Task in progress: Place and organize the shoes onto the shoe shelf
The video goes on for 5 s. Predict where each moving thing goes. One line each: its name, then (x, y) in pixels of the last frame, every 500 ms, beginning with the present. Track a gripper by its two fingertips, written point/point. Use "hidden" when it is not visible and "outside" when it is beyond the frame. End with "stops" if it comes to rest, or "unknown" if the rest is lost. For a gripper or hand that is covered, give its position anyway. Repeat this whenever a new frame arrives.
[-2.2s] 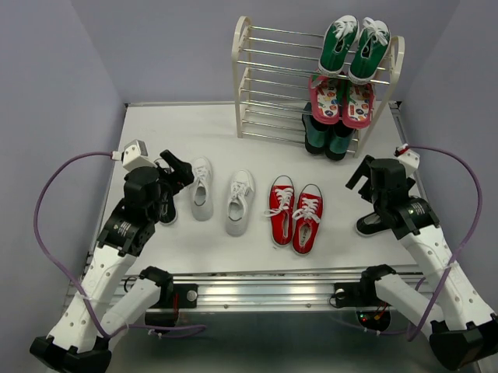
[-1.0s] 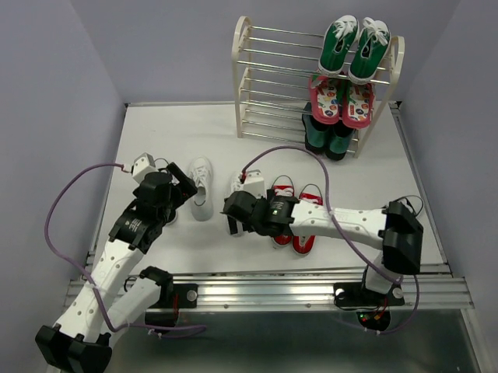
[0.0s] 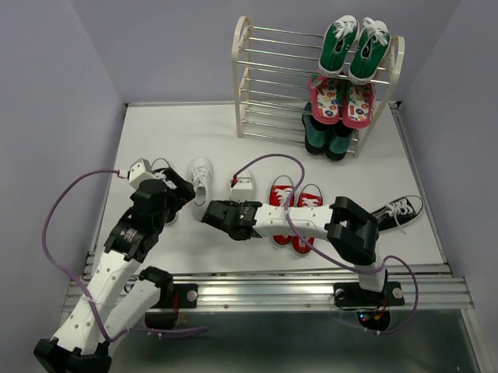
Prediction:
white sneaker: (240, 202) (248, 169) (258, 151) (269, 132) (278, 125) (285, 124) stops
robot's left gripper: (168, 199)/(190, 184) (169, 198)/(190, 183) (170, 197)/(192, 183) (173, 196)/(195, 181) (174, 194)/(195, 179) (173, 194)/(195, 179) (172, 194)/(194, 179) (174, 195)/(196, 181) (189, 207)/(212, 197) (189, 210)/(210, 203) (198, 206)/(199, 206)
robot's right gripper: (238, 217)/(239, 217) (246, 194)/(249, 194) (263, 165)/(266, 165) (269, 146)/(271, 146) (276, 134)/(279, 134) (281, 132)/(284, 132) (280, 129)/(291, 129) (271, 126)/(296, 128) (262, 148)/(289, 145) (281, 165)/(309, 165) (291, 168)/(320, 169)

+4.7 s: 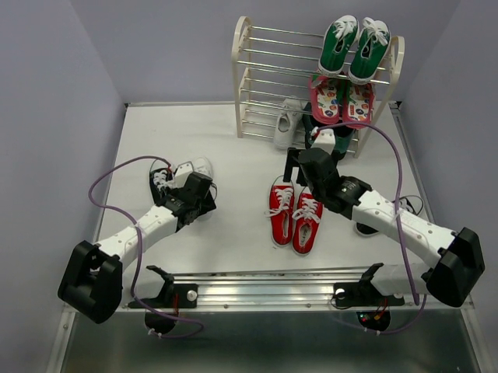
white sneaker: (202, 188) (204, 187) (226, 167) (245, 150) (252, 132) (259, 120) (263, 114) (264, 111) (265, 110) (264, 112) (263, 114)
robot's left gripper: (192, 208)/(208, 203) (200, 204)/(201, 204) (215, 191)/(217, 191) (234, 172)/(236, 172) (243, 149)/(245, 149) (248, 140)/(250, 140) (252, 132)/(254, 132) (254, 129)/(256, 129) (256, 127)/(258, 127) (251, 122)/(265, 121) (249, 127)/(267, 126)
robot's right gripper: (288, 166)/(316, 167) (293, 168)/(322, 170) (303, 166)/(333, 169) (314, 163)/(343, 168) (321, 163)/(349, 168) (324, 161)/(352, 167) (325, 164)/(352, 170) (325, 164)/(352, 170) (323, 164)/(350, 170) stops

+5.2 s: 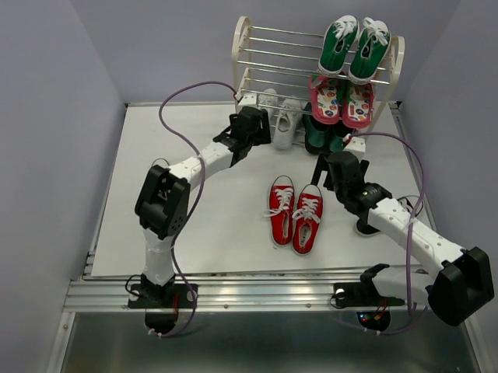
red sneaker: (307, 219) (307, 219) (307, 219) (307, 219) (307, 219) (310, 213) (302, 188) (292, 145) (282, 103) (286, 87) (291, 82)
robot's left gripper: (248, 134)/(267, 133) (229, 173)/(254, 170) (208, 190)/(233, 184) stops
robot's right gripper: (318, 172)/(345, 177) (290, 236)/(316, 233) (293, 248)/(322, 247) (291, 236)/(317, 240) (298, 238)/(311, 240) (307, 231)/(307, 231) (307, 212)/(307, 212) (286, 171)/(286, 171) (282, 129)/(282, 129) (284, 110)/(285, 110) (289, 105)/(290, 105)

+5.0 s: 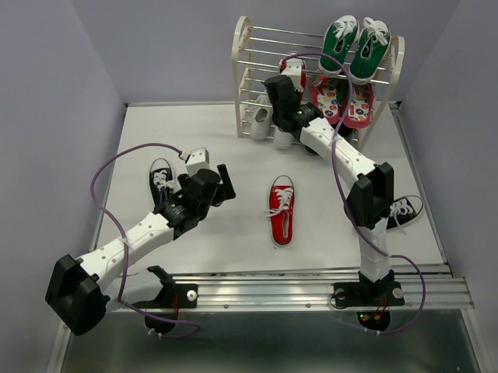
red sneaker: (282, 211) (282, 211) (282, 211) (282, 211) (282, 211) (282, 211) (282, 211) (282, 211) (281, 211) (272, 210) (261, 174)
robot's left gripper: (205, 189)/(230, 184) (205, 189)/(231, 184) (205, 189)/(231, 184) (205, 189)/(231, 184) (211, 190)/(236, 186) (244, 213)/(269, 215) (269, 229)/(296, 233) (272, 229)/(296, 234) (279, 231)/(287, 233) (274, 229)/(274, 229) (258, 203)/(258, 203)
robot's right gripper: (289, 105)/(290, 105) (291, 98)/(291, 98) (290, 97)/(292, 97) (287, 89)/(298, 91) (278, 94)/(306, 99) (317, 146)/(345, 155) (348, 163)/(375, 178) (350, 167)/(378, 182) (353, 168)/(380, 184) (360, 168)/(387, 184) (363, 168)/(390, 185)

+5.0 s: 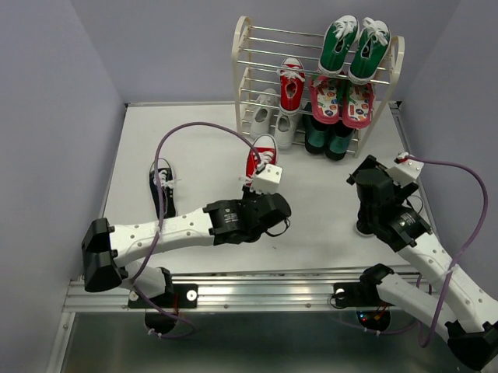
red sneaker: (260, 172) (242, 99) (253, 102) (262, 90) (263, 79) (264, 69) (265, 62) (266, 60) (266, 61) (265, 69) (264, 72)
robot's left gripper: (257, 201)/(257, 201) (243, 135)/(243, 135) (248, 130)/(248, 130) (256, 117)/(256, 117) (260, 100)/(260, 100) (261, 94)/(261, 94) (260, 87)/(260, 87) (261, 87)/(261, 87) (262, 88)/(262, 88) (258, 84)/(266, 87) (255, 82)/(270, 87)

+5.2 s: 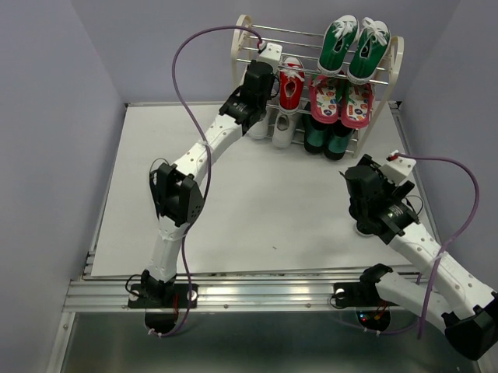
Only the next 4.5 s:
red sneaker: (263, 73) (264, 73) (264, 73) (264, 74) (263, 78) (262, 82) stops
black sneaker: (389, 215) (389, 215) (389, 215) (389, 215) (389, 215) (389, 215) (389, 215) (389, 215) (384, 208) (380, 202)
robot's left gripper: (257, 80)/(264, 81) (249, 84)/(265, 88) (254, 88)/(259, 89) (256, 90)/(256, 90) (257, 93)/(257, 93) (250, 92)/(268, 94) (248, 96)/(275, 99) (218, 154)/(246, 153) (210, 177)/(236, 174) (211, 177)/(236, 173)
robot's right gripper: (365, 170)/(392, 186) (365, 170)/(392, 187) (365, 170)/(393, 187) (367, 170)/(394, 187) (367, 170)/(394, 187) (366, 170)/(393, 187) (362, 175)/(389, 193) (356, 207)/(380, 228) (360, 216)/(381, 236) (368, 221)/(369, 222)

